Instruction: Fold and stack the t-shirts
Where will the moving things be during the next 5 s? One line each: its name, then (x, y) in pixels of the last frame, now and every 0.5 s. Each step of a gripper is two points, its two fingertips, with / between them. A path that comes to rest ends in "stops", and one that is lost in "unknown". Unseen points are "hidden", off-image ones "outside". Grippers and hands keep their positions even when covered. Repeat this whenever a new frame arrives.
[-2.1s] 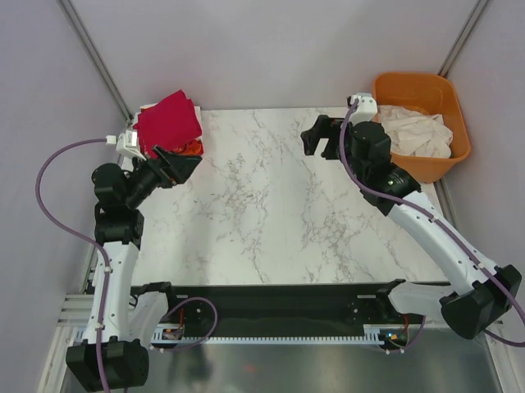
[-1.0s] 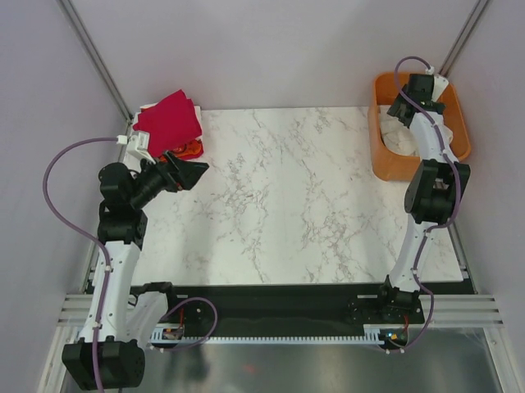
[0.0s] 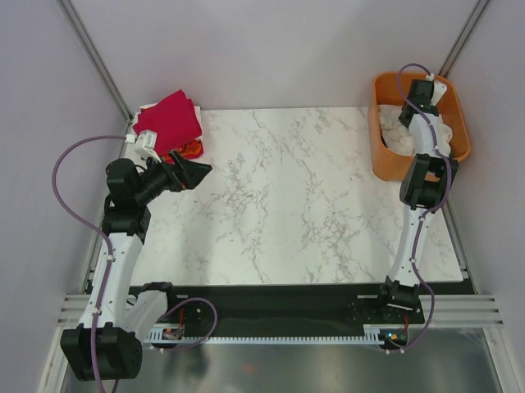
cream t-shirt: (414, 132) (392, 54) (356, 144) (332, 231) (332, 231) (332, 231) (332, 231) (325, 226) (285, 204) (277, 189) (277, 186)
robot's left gripper: (192, 167)/(210, 166) (191, 166)/(209, 166) (188, 165)/(207, 166) (195, 183)/(215, 178) (214, 213)/(234, 206) (209, 235)/(225, 228) (219, 227)/(223, 225) (205, 211)/(205, 211) (169, 205)/(169, 205) (173, 207)/(173, 207) (182, 204)/(182, 204)
robot's right gripper: (410, 122)/(410, 122) (394, 7)/(395, 7) (421, 13)/(452, 28) (360, 160)/(384, 174) (326, 206)/(350, 215) (329, 205)/(354, 213) (334, 207)/(359, 215) (327, 218)/(352, 225) (288, 176)/(309, 182) (302, 170)/(327, 173) (320, 234)/(342, 240)

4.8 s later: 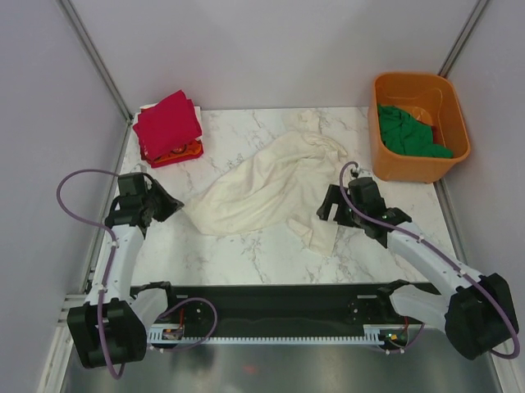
cream t-shirt: (277, 186) (277, 186) (277, 186) (272, 183) (263, 188) (341, 232) (284, 230) (272, 228) (277, 228) stops
robot's left gripper: (181, 204)/(181, 204) (183, 205)/(183, 205) (182, 205)/(182, 205) (181, 205)/(181, 205) (137, 158)/(137, 158) (48, 163)/(48, 163) (123, 107)/(123, 107) (152, 155)/(174, 144) (129, 128)/(155, 114) (160, 187)/(184, 177) (163, 207)/(187, 198)
robot's right gripper: (317, 212)/(341, 217) (319, 245)/(338, 253) (317, 247)/(326, 251) (326, 236)/(326, 236) (391, 115)/(391, 115) outside (374, 63)/(374, 63) (301, 96)/(324, 101) (316, 108)/(337, 115) (311, 151)/(321, 155) (315, 157)/(323, 160)

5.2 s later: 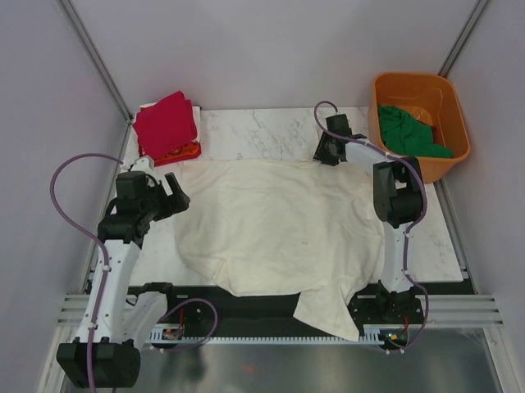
robot's left gripper: (163, 207)/(187, 198) (163, 207)/(188, 198) (163, 207)/(188, 198) (162, 207)/(187, 198) (173, 199)/(193, 187) (195, 182)/(210, 172) (182, 159)/(197, 151) (181, 164)/(196, 157) (181, 175)/(198, 166) (184, 166)/(197, 159) (188, 171)/(190, 170)
robot's right gripper: (315, 159)/(322, 161) (318, 160)/(320, 160) (316, 157)/(316, 157) (280, 117)/(297, 125) (312, 133)/(333, 140) (324, 163)/(343, 167) (321, 130)/(338, 134) (316, 128)/(328, 132) (314, 132)/(314, 132) (316, 133)/(316, 133) (326, 142)/(326, 142)

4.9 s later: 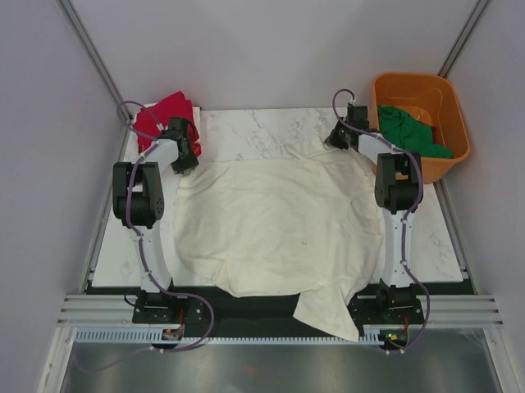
cream t-shirt: (279, 226) (279, 225) (279, 222) (278, 223) (279, 228) (277, 227) (273, 195) (295, 182) (294, 220) (271, 219) (271, 208)
robot's left gripper: (184, 172)/(193, 168) (189, 171)/(189, 171) (187, 148)/(187, 148) (181, 164)/(181, 164) (176, 175)/(176, 175) (174, 170)/(174, 170) (151, 124)/(151, 124) (90, 139)/(90, 139) (100, 123)/(100, 123) (176, 135)/(176, 135) (186, 134)/(186, 134)
robot's right gripper: (326, 142)/(326, 142) (322, 137)/(322, 137) (312, 122)/(312, 122) (329, 131)/(329, 131) (350, 147)/(350, 147) (350, 145)/(350, 145) (385, 73)/(385, 73) (487, 89)/(487, 89) (477, 55)/(477, 55) (333, 85)/(333, 85) (323, 96)/(323, 96)

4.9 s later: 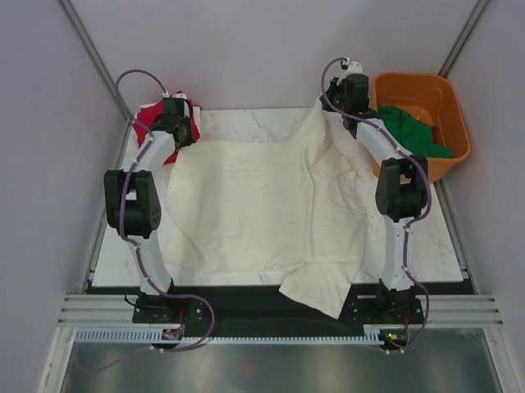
cream t-shirt: (271, 209) (271, 206) (271, 205) (269, 211) (269, 220) (269, 226) stops
robot's left gripper: (186, 141)/(186, 141) (180, 135)/(180, 135) (174, 138)/(174, 138) (167, 155)/(167, 155) (167, 166)/(167, 166) (162, 192)/(172, 189) (150, 198)/(174, 185) (166, 192)/(185, 183) (167, 173)/(188, 165) (164, 180)/(187, 173) (165, 181)/(188, 175)
robot's right gripper: (322, 97)/(322, 97) (316, 99)/(316, 99) (318, 104)/(318, 104) (331, 121)/(331, 121) (341, 139)/(341, 139) (342, 173)/(351, 175) (337, 185)/(359, 192) (312, 191)/(329, 193) (299, 181)/(314, 181) (301, 186)/(301, 186) (277, 215)/(296, 208)

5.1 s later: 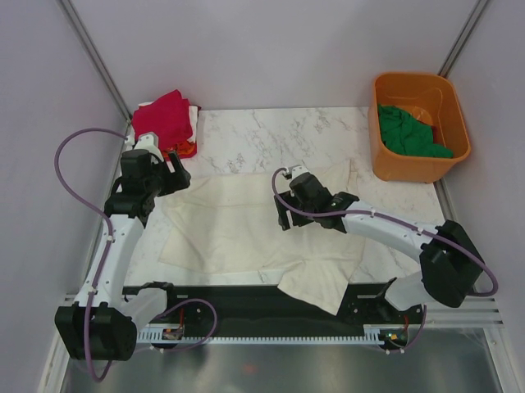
cream t-shirt: (269, 227) (269, 227) (269, 227) (269, 227) (268, 225) (261, 212) (261, 206) stops
robot's left gripper: (166, 181)/(189, 175) (167, 187)/(190, 180) (166, 181)/(180, 173) (175, 189)/(187, 184) (176, 181)/(176, 181) (163, 168)/(163, 168) (144, 172)/(167, 163) (134, 191)/(156, 175) (157, 236)/(173, 221) (155, 242)/(166, 234) (163, 233)/(163, 233)
robot's right gripper: (280, 221)/(301, 213) (298, 184)/(320, 183) (300, 176)/(321, 176) (309, 174)/(328, 176) (310, 174)/(329, 177) (315, 155)/(333, 160) (325, 140)/(344, 144) (318, 126)/(340, 131) (304, 152)/(324, 157) (308, 150)/(328, 156) (308, 149)/(327, 154)

